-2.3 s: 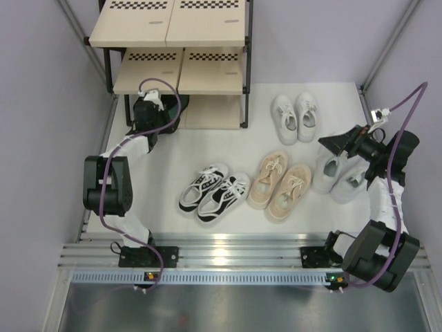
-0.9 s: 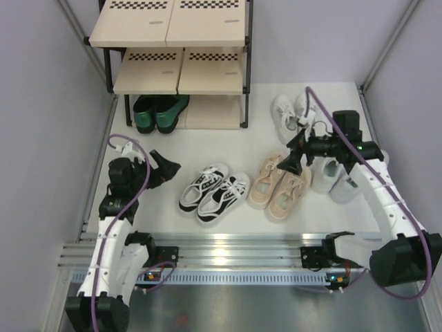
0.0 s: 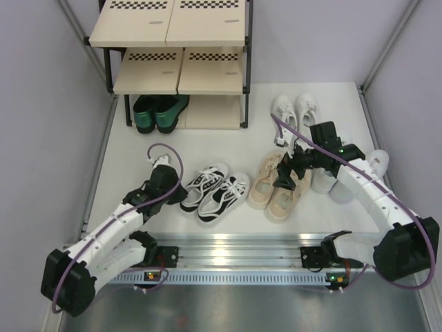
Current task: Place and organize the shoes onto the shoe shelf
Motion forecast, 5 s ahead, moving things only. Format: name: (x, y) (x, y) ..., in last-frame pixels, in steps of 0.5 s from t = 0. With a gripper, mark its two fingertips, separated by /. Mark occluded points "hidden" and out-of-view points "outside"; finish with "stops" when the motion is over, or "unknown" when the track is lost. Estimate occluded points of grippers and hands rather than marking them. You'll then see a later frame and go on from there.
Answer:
black and white sneaker: (203, 188) (210, 173) (229, 170) (243, 170) (252, 167) (261, 164) (276, 159) (286, 149) (287, 146) (287, 143) (284, 146)
robot's left gripper: (186, 193)/(186, 193) (191, 180)/(191, 180) (209, 176)/(209, 176) (221, 177)/(221, 177) (224, 174)/(230, 172) (218, 176)/(227, 173) (243, 181)/(256, 181) (252, 170)/(263, 171) (254, 174)/(264, 174) (259, 172)/(267, 171) (256, 166)/(266, 165)
robot's right gripper: (273, 184)/(280, 164) (267, 176)/(273, 158) (257, 151)/(271, 148) (251, 148)/(263, 149) (262, 145)/(264, 145) (276, 140)/(277, 140) (286, 133)/(287, 134) (301, 122)/(301, 123) (308, 117)/(308, 118) (304, 121)/(303, 123) (301, 123)/(301, 124)

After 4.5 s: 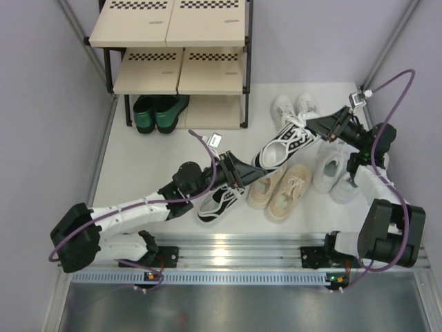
black and white sneaker: (287, 143) (284, 146) (274, 150) (243, 150) (207, 137) (204, 122) (202, 110) (200, 104) stops
robot's left gripper: (259, 172)/(267, 171) (256, 166)/(266, 165) (255, 166)/(260, 165) (219, 169)/(222, 166) (188, 165)/(192, 158) (192, 143)/(195, 136) (195, 131)/(197, 123) (195, 122)/(196, 114) (195, 123)/(197, 110) (197, 128)/(201, 111) (196, 138)/(202, 120)
robot's right gripper: (304, 121)/(303, 123) (301, 123)/(301, 124) (296, 126)/(297, 127) (298, 134)/(307, 131) (304, 141)/(314, 135) (304, 145)/(313, 137) (307, 144)/(317, 137) (308, 144)/(318, 138) (310, 144)/(321, 137) (312, 143)/(323, 137) (314, 143)/(325, 136)

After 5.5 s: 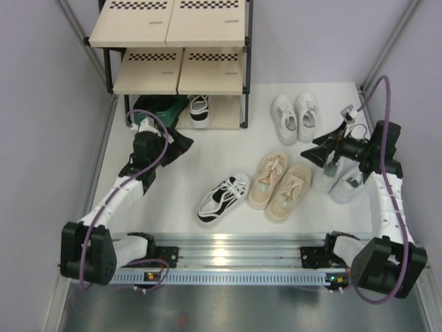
black and white sneaker: (224, 199) (224, 199) (224, 192) (221, 183) (224, 174) (232, 166) (240, 181) (245, 201) (237, 201) (229, 193) (226, 188)
robot's left gripper: (177, 152)/(192, 141) (204, 202)/(218, 202) (206, 203)/(206, 203) (205, 194)/(206, 194) (218, 188)/(218, 188) (223, 185)/(229, 180) (204, 181)/(212, 191) (227, 191)/(236, 207) (227, 192)/(230, 195) (204, 183)/(206, 181) (209, 186)/(210, 183)
robot's right gripper: (301, 152)/(313, 141) (282, 174)/(291, 156) (281, 180)/(288, 160) (254, 177)/(261, 159) (228, 177)/(246, 169) (231, 171)/(237, 169) (251, 192)/(251, 184) (252, 211)/(249, 203) (250, 211)/(246, 196) (254, 193)/(258, 170) (249, 185)/(255, 165)

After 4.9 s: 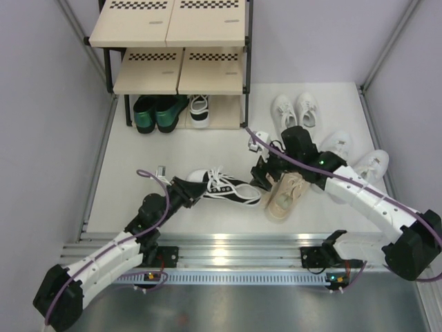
black and white sneaker: (225, 187) (227, 190) (226, 189) (230, 188) (236, 188) (233, 159) (230, 133) (230, 124) (230, 121) (231, 125) (231, 125)
robot's left gripper: (209, 186)/(210, 183) (210, 188)/(211, 185) (209, 186)/(212, 183) (211, 182)/(212, 180) (207, 179)/(214, 172) (173, 166)/(192, 162) (162, 181)/(181, 177) (160, 184)/(178, 179) (160, 185)/(178, 178) stops
robot's right gripper: (250, 183)/(258, 163) (248, 192)/(251, 171) (248, 194)/(249, 172) (246, 187)/(247, 181) (251, 177)/(251, 177) (251, 153)/(251, 153) (249, 134)/(250, 134) (247, 128)/(247, 128) (244, 127)/(246, 127) (233, 116)/(244, 118) (236, 142)/(246, 126)

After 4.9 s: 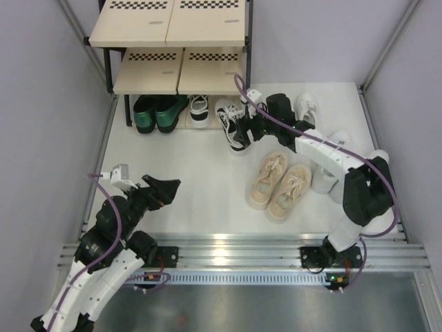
black and white sneaker: (231, 125) (231, 125) (231, 125) (229, 120) (225, 113) (224, 112) (223, 111) stops
robot's left gripper: (161, 186)/(178, 180) (164, 190)/(179, 185) (165, 191)/(180, 186) (165, 190)/(179, 184) (164, 190)/(179, 183) (165, 190)/(180, 183) (169, 187)/(185, 180) (174, 188)/(190, 181) stops
robot's right gripper: (234, 138)/(247, 125) (240, 155)/(247, 140) (240, 150)/(248, 140) (238, 144)/(242, 140) (231, 124)/(234, 121) (229, 128)/(230, 126) (227, 127)/(228, 126) (224, 128)/(229, 123) (228, 128)/(229, 127) (230, 121)/(230, 121) (232, 127)/(233, 127)

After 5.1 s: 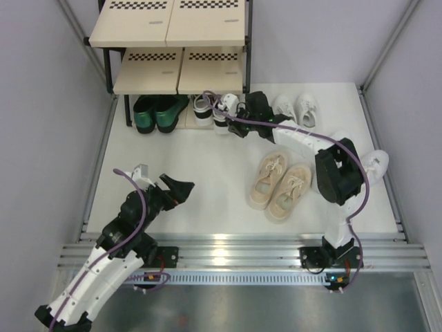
robot's left gripper: (177, 190)/(192, 183) (177, 190)/(192, 183) (178, 191)/(193, 183) (180, 186)/(195, 178) (186, 161)/(201, 149) (187, 134)/(197, 122) (192, 125)/(199, 115) (194, 115)/(200, 106) (196, 114)/(199, 109) (197, 114)/(199, 112) (197, 118)/(199, 115)
robot's right gripper: (228, 130)/(229, 129) (221, 136)/(222, 136) (221, 127)/(221, 127) (225, 138)/(225, 136) (252, 153)/(254, 148) (264, 156)/(265, 151) stops

